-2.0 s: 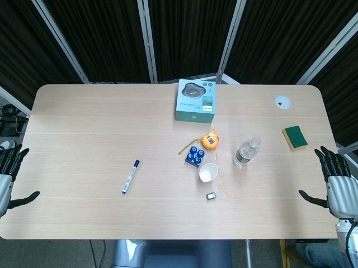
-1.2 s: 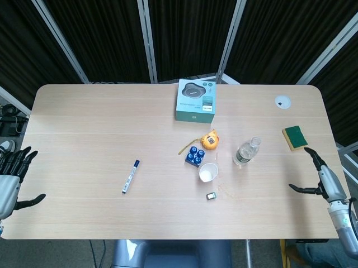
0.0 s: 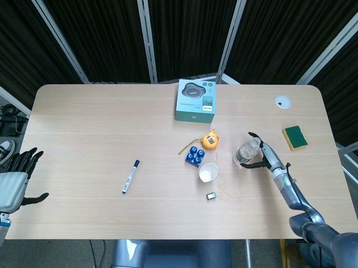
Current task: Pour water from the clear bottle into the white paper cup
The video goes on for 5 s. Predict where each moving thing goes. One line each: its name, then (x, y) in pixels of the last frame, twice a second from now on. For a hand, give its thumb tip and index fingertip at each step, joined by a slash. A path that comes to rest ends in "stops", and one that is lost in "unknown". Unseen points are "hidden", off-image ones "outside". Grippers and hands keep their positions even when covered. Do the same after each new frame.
clear plastic water bottle: (246, 152) (246, 152) (246, 148) (258, 143) (258, 152) (247, 158) (243, 159) (242, 160) (242, 159) (243, 158) (244, 157)
right robot hand: (241, 164)/(249, 132) (234, 159)/(242, 133) (234, 151)/(238, 143) (245, 149)/(253, 132) (253, 160)/(254, 140) (249, 167)/(245, 145) (246, 168)/(241, 146) (245, 169)/(239, 147) (244, 169)/(238, 147) (245, 168)/(238, 145) (245, 166)/(240, 144)

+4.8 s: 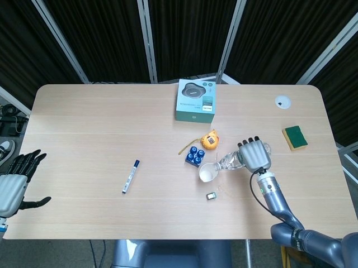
clear plastic water bottle: (244, 157) (245, 156) (245, 156) (245, 157) (240, 156) (242, 147) (246, 143) (244, 149) (243, 152) stops
right robot hand: (245, 167)/(239, 145) (246, 165)/(241, 143) (246, 166)/(241, 143) (247, 166)/(241, 144) (241, 165)/(238, 143) (234, 154)/(239, 138) (233, 146)/(239, 137) (232, 150)/(237, 142) (231, 155)/(238, 136) (233, 161)/(242, 134) (241, 169)/(249, 136)

